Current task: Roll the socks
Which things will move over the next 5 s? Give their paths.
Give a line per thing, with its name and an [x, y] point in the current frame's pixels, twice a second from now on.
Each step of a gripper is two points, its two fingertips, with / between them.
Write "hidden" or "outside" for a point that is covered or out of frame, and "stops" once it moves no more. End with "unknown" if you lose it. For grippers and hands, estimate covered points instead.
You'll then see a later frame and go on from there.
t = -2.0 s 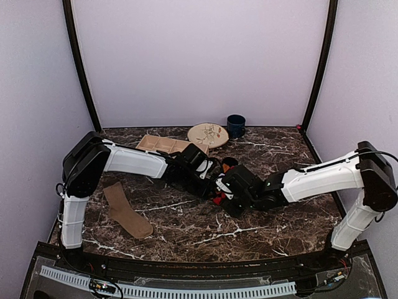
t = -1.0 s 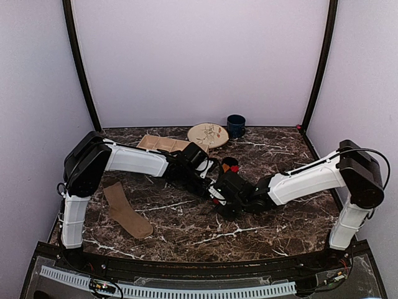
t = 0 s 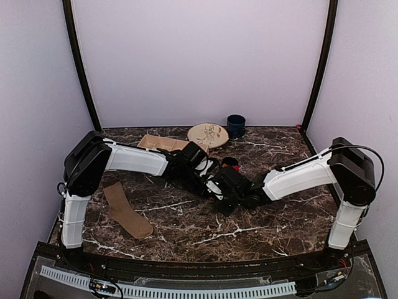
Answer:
robot's left gripper: [207, 194]/[214, 196] [204, 192]/[216, 195] [198, 191]/[211, 193] [194, 191]/[207, 194] [193, 194]/[205, 196] [194, 197]/[205, 200] [197, 197]/[208, 201] [196, 198]/[207, 202] [202, 202]/[208, 205] [206, 205]/[207, 205] [208, 205]/[209, 205]
robot's right gripper: [217, 202]/[220, 198] [214, 201]/[216, 199] [219, 203]/[220, 202] [217, 205]/[218, 204] [213, 206]/[215, 206] [213, 208]/[214, 208] [213, 209]/[215, 209] [213, 209]/[215, 210] [213, 209]/[216, 210] [213, 207]/[218, 207] [225, 203]/[231, 202]

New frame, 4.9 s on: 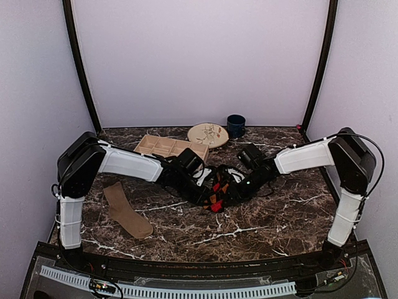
robot's right gripper: [223, 204]/[230, 203] [229, 203]/[237, 197] [227, 212]/[235, 201] [218, 221]/[225, 206] [217, 224]/[224, 208] [216, 220]/[223, 203] [213, 221]/[219, 204] [210, 222]/[214, 208] [212, 218]/[214, 212] [213, 218]/[215, 214] [219, 219]/[220, 216]

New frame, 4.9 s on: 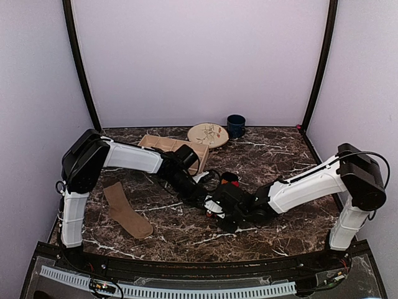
robot's left gripper: [203, 208]/[209, 208] [200, 202]/[207, 201] [197, 201]/[204, 200] [197, 201]/[204, 202] [202, 205]/[209, 207] [209, 201]/[216, 203] [215, 202]/[223, 204] [217, 209]/[225, 214] [215, 213]/[223, 217] [214, 212]/[223, 216] [201, 205]/[210, 209]
robot's right gripper: [218, 218]/[220, 216] [221, 216]/[223, 214] [222, 210]/[223, 209] [222, 216]/[224, 216] [226, 214]/[228, 214] [229, 215]/[230, 216] [230, 217]/[231, 217] [231, 217]/[232, 218] [231, 218]/[232, 218] [229, 218]/[231, 218] [215, 211]/[217, 212]

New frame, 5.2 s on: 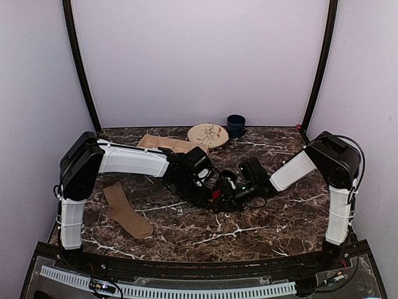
robot's left gripper: [197, 202]/[207, 206] [197, 201]/[206, 204] [200, 197]/[209, 200] [200, 199]/[209, 202] [199, 202]/[207, 204] [202, 204]/[206, 205] [205, 203]/[208, 204] [209, 203]/[212, 204] stops
robot's right gripper: [211, 208]/[212, 210] [209, 207]/[211, 208] [209, 206]/[210, 208] [209, 206]/[210, 208] [209, 206]/[210, 208] [208, 206]/[210, 208] [206, 203]/[212, 207] [212, 203]/[219, 207] [221, 203]/[228, 207] [233, 187]/[241, 185] [226, 212]/[237, 200]

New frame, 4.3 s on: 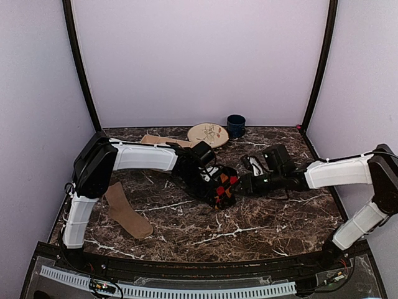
robot's right gripper: [230, 190]/[238, 191] [229, 203]/[239, 195] [222, 216]/[234, 200] [217, 216]/[229, 196] [217, 211]/[229, 190] [210, 213]/[221, 191] [212, 215]/[222, 194] [212, 212]/[219, 195] [215, 211]/[220, 201] [215, 211]/[224, 196] [216, 215]/[233, 194]

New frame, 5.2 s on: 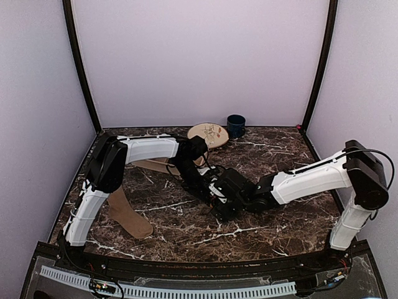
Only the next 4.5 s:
robot's left gripper: [207, 202]/[208, 202] [206, 202]/[208, 202] [206, 202]/[207, 202] [206, 202]/[208, 202] [206, 203]/[208, 203] [206, 203]/[208, 203] [206, 203]/[207, 203] [205, 201]/[209, 201] [204, 199]/[210, 197] [204, 196]/[209, 194]
robot's right gripper: [214, 212]/[229, 194] [214, 209]/[226, 192] [214, 206]/[224, 186] [209, 209]/[220, 185] [210, 206]/[216, 193] [214, 207]/[223, 189] [216, 203]/[217, 201] [217, 206]/[218, 204] [219, 208]/[219, 207] [221, 207]/[222, 206]

